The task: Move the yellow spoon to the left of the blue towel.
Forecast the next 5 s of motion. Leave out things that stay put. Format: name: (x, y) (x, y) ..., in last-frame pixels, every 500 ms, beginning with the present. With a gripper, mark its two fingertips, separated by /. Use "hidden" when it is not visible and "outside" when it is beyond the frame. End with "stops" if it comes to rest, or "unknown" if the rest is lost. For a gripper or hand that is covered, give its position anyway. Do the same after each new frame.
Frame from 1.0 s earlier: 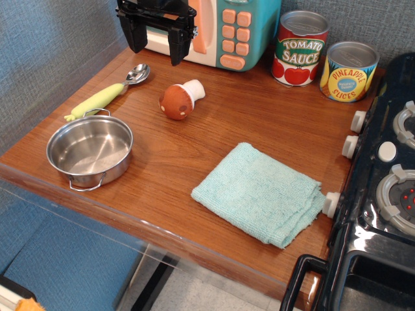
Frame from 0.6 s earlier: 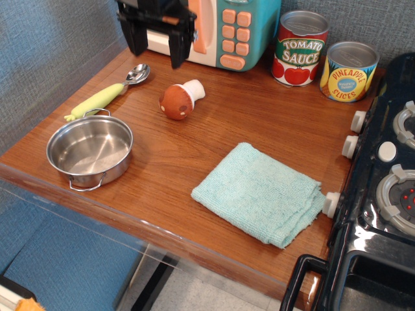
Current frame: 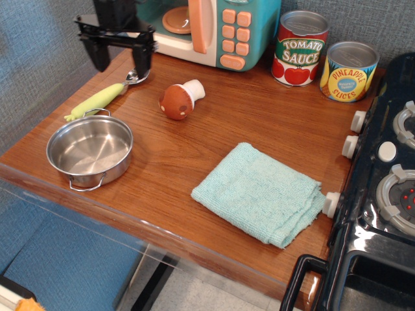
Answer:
spoon with yellow handle: (108, 94) (107, 94) (106, 94) (96, 86) (73, 48) (132, 54) (192, 70) (203, 111) (215, 122) (217, 126) (220, 127)
black robot gripper: (102, 71)/(141, 78) (81, 80)/(116, 90) (86, 97)/(113, 103) (88, 89)/(105, 93) (65, 50)/(83, 55) (122, 56)/(141, 62) (184, 72)/(202, 78) (196, 114)/(212, 120) (209, 124)/(224, 131) (191, 107)/(225, 121) (182, 75)/(222, 89)

